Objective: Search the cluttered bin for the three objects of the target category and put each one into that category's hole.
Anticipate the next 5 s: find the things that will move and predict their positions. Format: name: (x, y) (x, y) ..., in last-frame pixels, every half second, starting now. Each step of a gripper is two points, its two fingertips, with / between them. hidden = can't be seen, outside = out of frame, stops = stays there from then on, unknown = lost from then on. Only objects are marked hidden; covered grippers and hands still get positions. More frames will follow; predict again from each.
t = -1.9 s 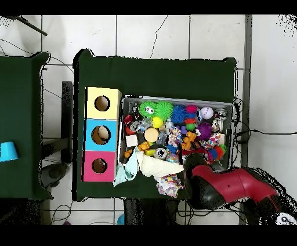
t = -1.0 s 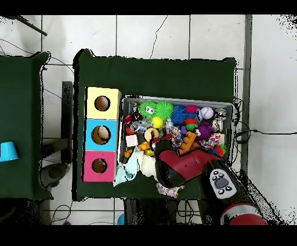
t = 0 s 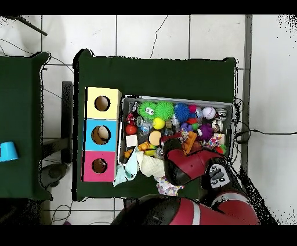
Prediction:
long orange toy block: (189, 142) (191, 142) (197, 143) hidden hidden hidden hidden hidden (196, 152) stops
crumpled patterned paper: (184, 137) (185, 137) (194, 136) (200, 135) hidden hidden (200, 137) stops
small clear bottle: (175, 123) (176, 123) (178, 131) (183, 130) (189, 130) (191, 134) stops
gripper: (164, 129)/(172, 126) (166, 128)/(174, 125) (173, 133)/(179, 128) (179, 131)/(185, 125) (187, 131)/(194, 125) (195, 138)/(201, 131) (198, 138)/(205, 132) (203, 143)/(212, 138) (201, 151)/(210, 147) (187, 153)/(196, 150) (177, 153)/(186, 151)

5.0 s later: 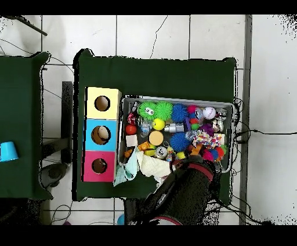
gripper: (177, 153)/(186, 151) (172, 152)/(181, 151) (170, 149)/(179, 149) (166, 149)/(175, 149) (162, 149)/(170, 149) (162, 149)/(170, 150) (166, 151)/(174, 151) (167, 153)/(176, 152) (168, 152)/(177, 152) (172, 153)/(181, 153) (177, 153)/(186, 154)

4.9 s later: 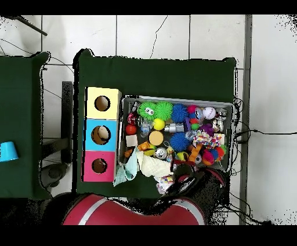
gripper: (176, 153)/(185, 153) (180, 153)/(189, 154) (176, 151)/(185, 152) (174, 149)/(183, 150) (174, 149)/(183, 150) (174, 146)/(182, 147) (171, 144)/(180, 146) (169, 146)/(178, 147) stops

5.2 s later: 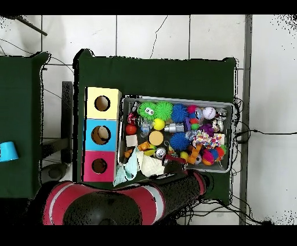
gripper: (170, 147)/(179, 149) (170, 147)/(178, 148) (169, 147)/(177, 148) (168, 148)/(174, 148) (169, 149)/(169, 149) (170, 150)/(170, 150) (172, 150)/(172, 150) (168, 151)/(176, 148) (169, 150)/(177, 147) stops

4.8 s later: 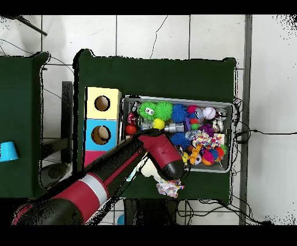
gripper: (168, 148)/(176, 145) (167, 148)/(175, 146) (170, 147)/(171, 147) (170, 147)/(170, 147) (166, 148)/(174, 145) (166, 148)/(174, 145) (163, 150)/(170, 147) (159, 156)/(167, 152) (164, 157)/(172, 154) (170, 156)/(178, 153) (169, 153)/(178, 151)

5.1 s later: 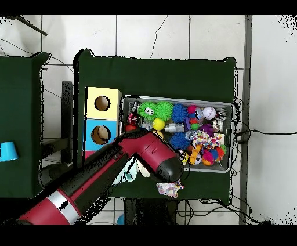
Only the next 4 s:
gripper: (169, 153)/(177, 150) (169, 154)/(178, 151) (172, 151)/(181, 149) (174, 150)/(183, 148) (173, 150)/(182, 148) stops

